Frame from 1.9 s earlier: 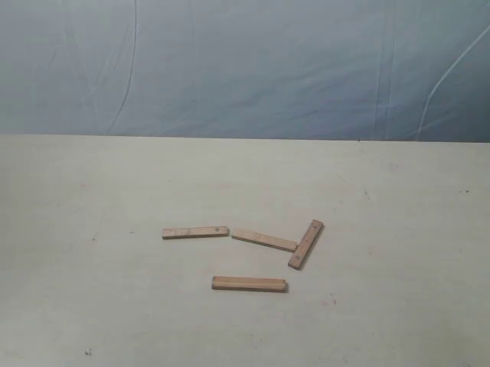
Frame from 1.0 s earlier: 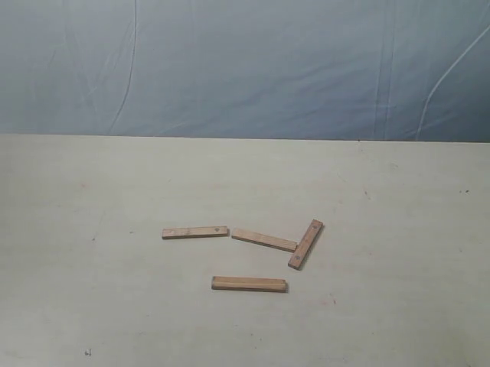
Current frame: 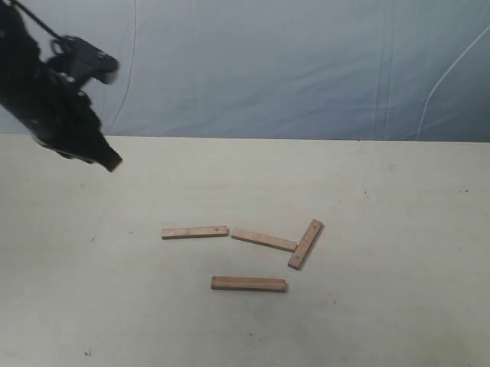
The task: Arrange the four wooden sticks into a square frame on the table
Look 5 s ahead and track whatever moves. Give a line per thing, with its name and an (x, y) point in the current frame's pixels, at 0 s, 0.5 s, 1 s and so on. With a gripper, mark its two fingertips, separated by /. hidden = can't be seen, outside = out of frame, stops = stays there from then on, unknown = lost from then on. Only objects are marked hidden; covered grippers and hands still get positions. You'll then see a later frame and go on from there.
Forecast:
plain wooden stick: (249, 284) (249, 284) (249, 284) (248, 284) (235, 280) (191, 254) (165, 241) (165, 245) (162, 248) (154, 242) (147, 236)
wooden stick with magnets: (195, 232) (195, 232) (195, 232) (195, 232) (195, 232) (195, 232) (195, 232) (195, 232) (188, 229) (181, 224) (174, 219)
robot's left gripper: (98, 159)/(98, 159) (222, 243)/(223, 262) (247, 278)/(246, 312) (251, 281)/(254, 311) (241, 280)/(247, 293) (172, 211)/(187, 215) (159, 244)/(174, 243) (160, 242)/(174, 241) (160, 249)/(174, 249) (145, 225)/(159, 225) (132, 236)/(159, 236)

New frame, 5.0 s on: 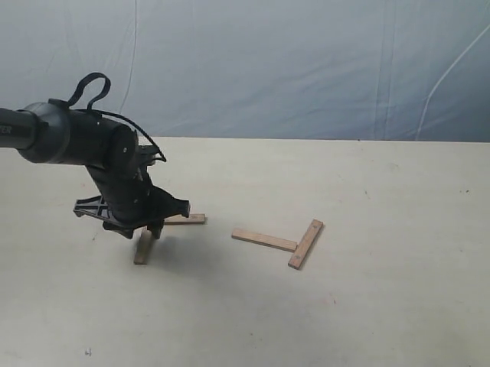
plain wooden stick: (264, 240) (264, 240) (264, 240) (264, 240) (264, 240) (264, 240) (264, 240) (264, 240) (252, 233) (224, 217) (197, 231)
robot's left gripper: (132, 236)/(159, 236) (119, 186)/(119, 186) outside outside outside outside outside outside stops
robot's right gripper: outside outside outside outside outside outside (361, 138)/(361, 138) (249, 249)/(264, 228) (253, 251)/(262, 239) (220, 205)/(234, 203) (184, 226)/(199, 227)

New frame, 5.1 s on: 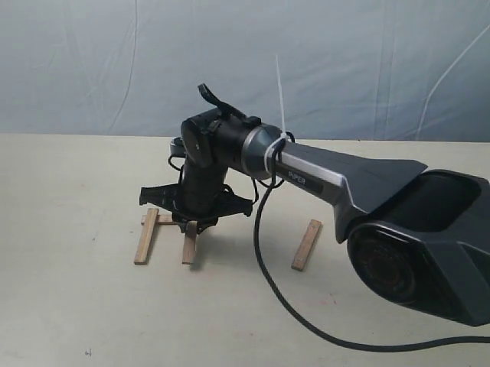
plain wooden stick: (147, 236) (145, 232) (188, 191) (257, 225) (277, 239) (276, 253) (269, 243) (233, 223) (203, 211) (197, 227) (197, 229)
wooden stick with magnets: (174, 219) (172, 217) (194, 167) (247, 203) (265, 218) (265, 232) (260, 224) (238, 206) (221, 196) (220, 214) (220, 215)
plain wooden stick: (191, 236) (193, 236) (230, 174) (286, 196) (299, 209) (296, 224) (291, 216) (267, 211) (247, 211) (241, 229) (241, 230)
wooden stick with magnets: (307, 245) (307, 245) (307, 245) (307, 245) (307, 245) (307, 244) (298, 241) (259, 233) (227, 230) (219, 247) (219, 248)
robot's right gripper: (184, 229)/(198, 230) (186, 231)/(200, 232) (222, 174)/(235, 170) (272, 199)/(280, 190) (287, 214)/(293, 205) (288, 228)/(294, 219) (287, 223)/(292, 214) (275, 192)/(285, 188) (232, 213)/(246, 212) (234, 227)/(247, 228) (247, 214)/(255, 214)

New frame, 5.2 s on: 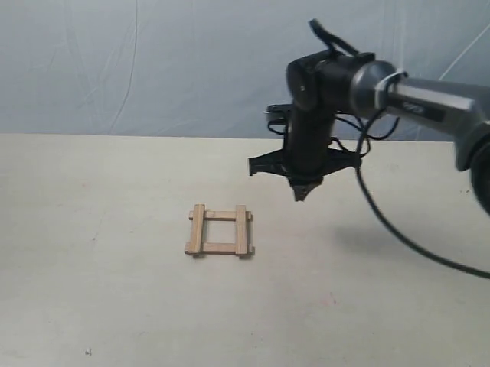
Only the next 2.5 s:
robot's right gripper: (296, 199)/(296, 199) (460, 209)/(460, 210) outside outside outside outside

